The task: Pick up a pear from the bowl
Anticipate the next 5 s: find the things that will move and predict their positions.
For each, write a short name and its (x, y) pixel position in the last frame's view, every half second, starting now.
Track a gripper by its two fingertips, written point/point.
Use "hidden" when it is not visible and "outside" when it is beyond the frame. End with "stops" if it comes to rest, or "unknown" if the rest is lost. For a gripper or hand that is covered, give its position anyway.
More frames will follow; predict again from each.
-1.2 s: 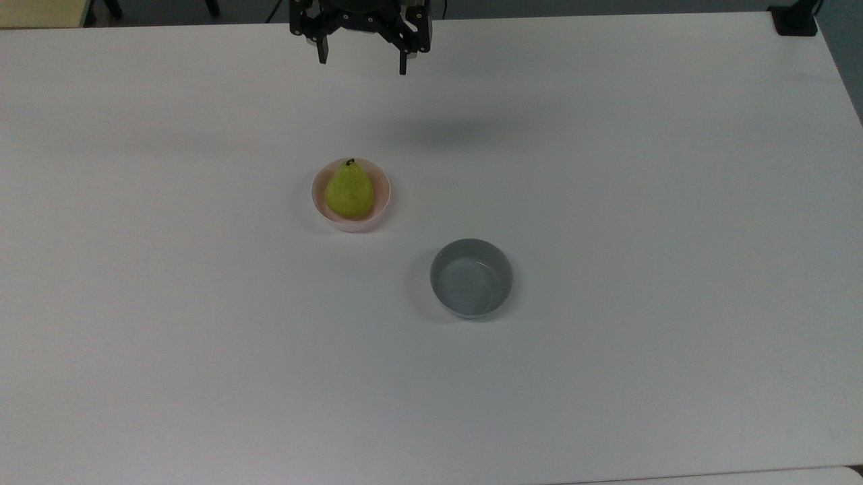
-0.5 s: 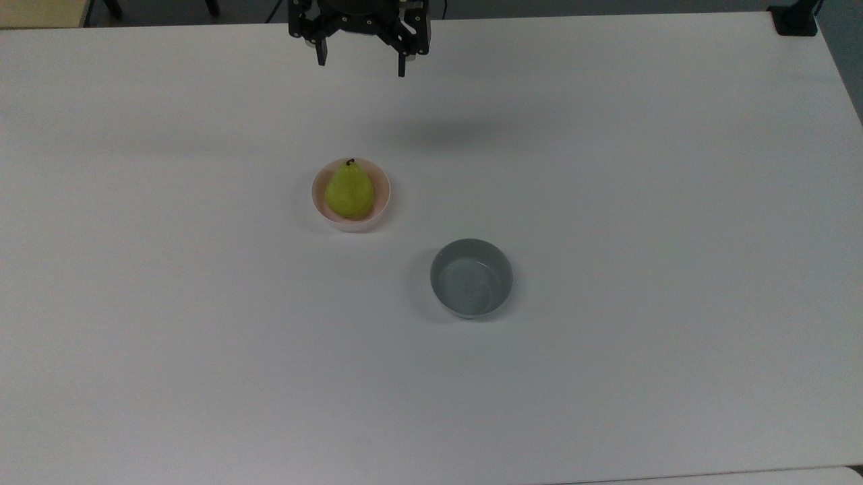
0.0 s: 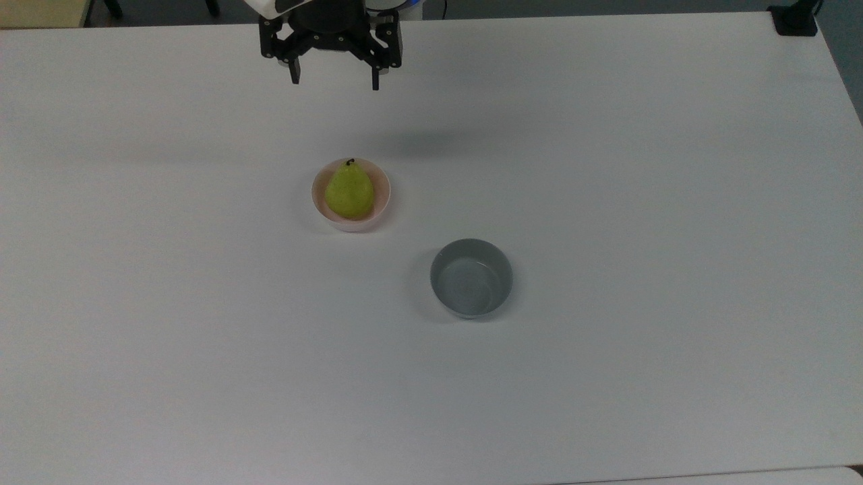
green pear: (349, 191) (349, 191) (349, 191) (349, 191) (349, 191) (349, 192) (349, 193) (348, 174) (297, 150) (214, 133) (171, 153)
black robot gripper: (295, 82)/(375, 89) (287, 121)/(362, 114) (297, 162)/(363, 153) (304, 182)/(368, 173) (317, 193)/(374, 183) (322, 194)/(374, 185) (325, 195)/(371, 187) (323, 178)/(372, 170) (269, 153)/(323, 148) (184, 135)/(242, 135) (142, 153)/(198, 155)

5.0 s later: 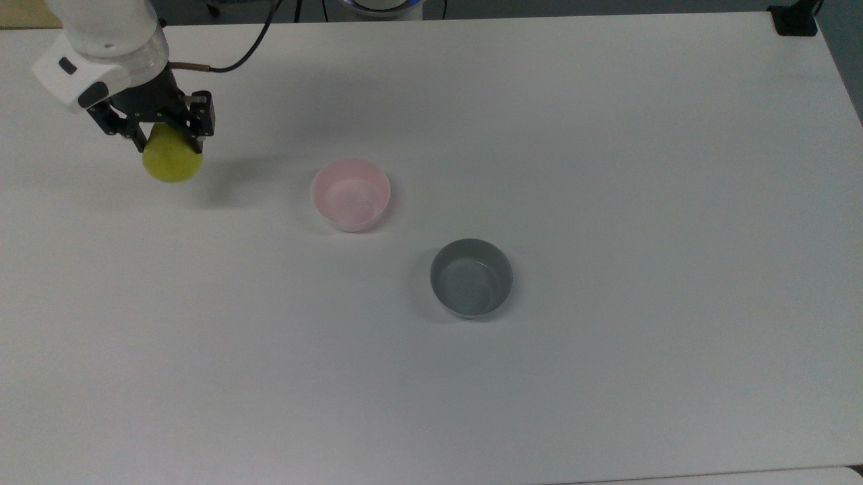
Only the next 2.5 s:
green pear: (171, 151) (177, 184) (183, 197) stops
black robot gripper: (142, 151)/(198, 152) (150, 183)/(202, 184) (150, 193)/(207, 194) (132, 182)/(203, 186) (201, 146)/(276, 153) (279, 89)/(359, 98)

